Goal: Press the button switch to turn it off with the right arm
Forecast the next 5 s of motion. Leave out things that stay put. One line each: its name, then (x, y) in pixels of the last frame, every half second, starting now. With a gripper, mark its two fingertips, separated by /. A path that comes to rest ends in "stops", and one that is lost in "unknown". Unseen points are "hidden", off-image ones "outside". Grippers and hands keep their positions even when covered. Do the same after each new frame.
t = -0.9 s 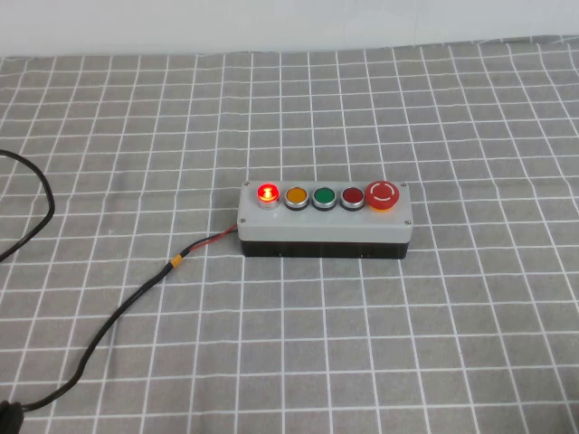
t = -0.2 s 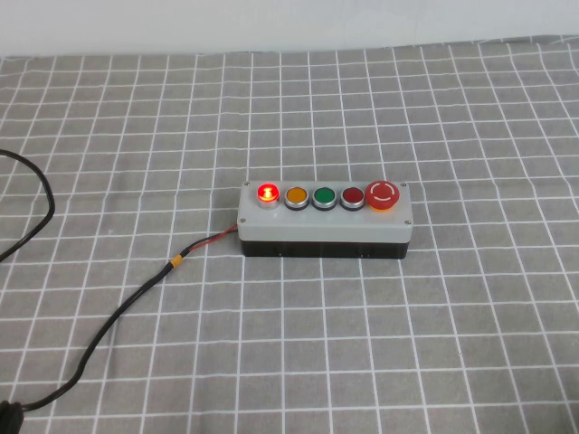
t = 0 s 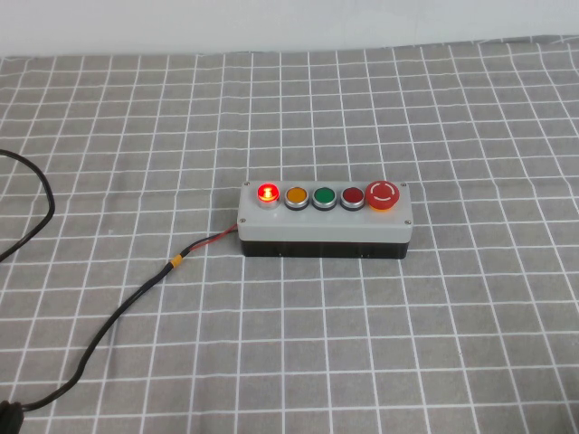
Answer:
robot's right gripper: outside outside outside outside outside outside (359, 137)/(359, 137) (268, 161)/(269, 161) (263, 176)/(263, 176) (264, 176)/(264, 176) outside

